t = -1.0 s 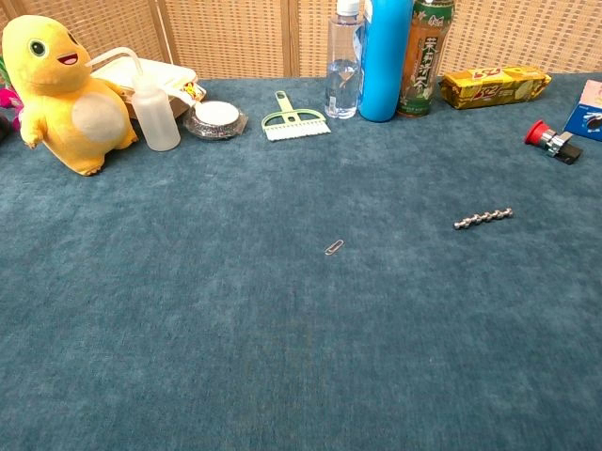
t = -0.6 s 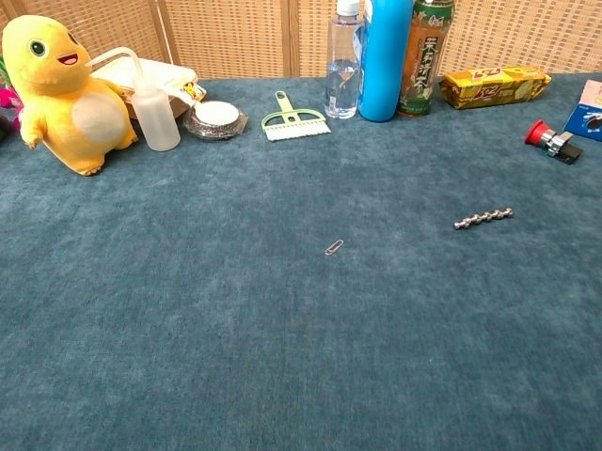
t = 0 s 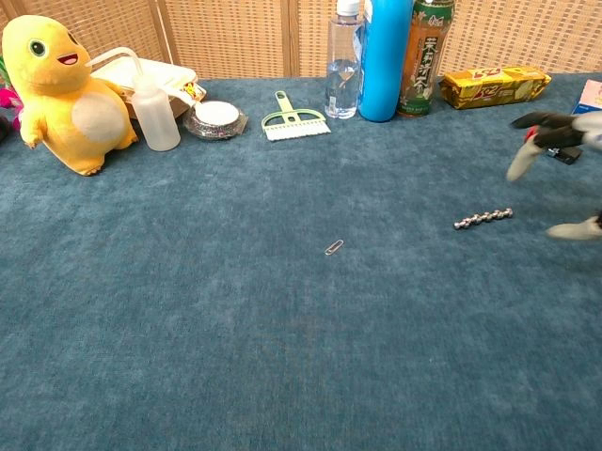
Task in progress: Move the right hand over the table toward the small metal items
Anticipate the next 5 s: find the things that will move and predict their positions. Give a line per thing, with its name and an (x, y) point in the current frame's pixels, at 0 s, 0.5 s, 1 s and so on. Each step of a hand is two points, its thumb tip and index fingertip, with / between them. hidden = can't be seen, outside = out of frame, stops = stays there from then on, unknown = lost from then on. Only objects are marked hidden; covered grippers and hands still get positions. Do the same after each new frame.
five-fingered robot hand: (548, 232)/(510, 179) (490, 219)/(473, 194) (477, 219)/(467, 204) (471, 222)/(461, 208) (468, 222)/(462, 210) (472, 219)/(465, 208) (469, 225)/(462, 213) (469, 225)/(461, 213) (468, 226)/(461, 215) (468, 227)/(463, 217) (470, 226)/(467, 219)

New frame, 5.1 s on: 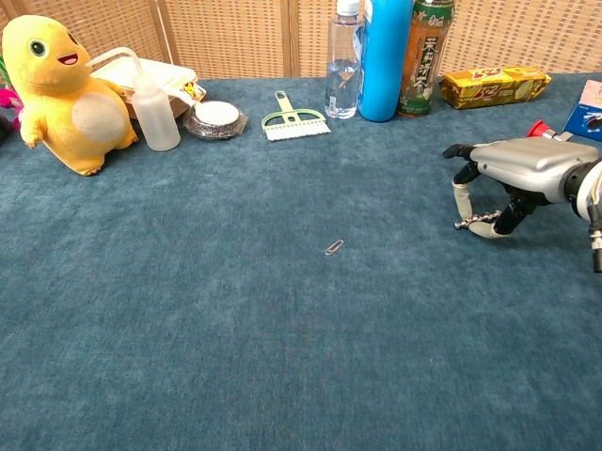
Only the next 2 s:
silver magnetic bead chain: (483, 219) (482, 221) (460, 215) (389, 213) (322, 188)
five-fingered robot hand: (470, 226)/(468, 219) (468, 228)/(468, 222) (446, 223)/(446, 215) (374, 217)/(376, 208) (307, 183)/(309, 175)

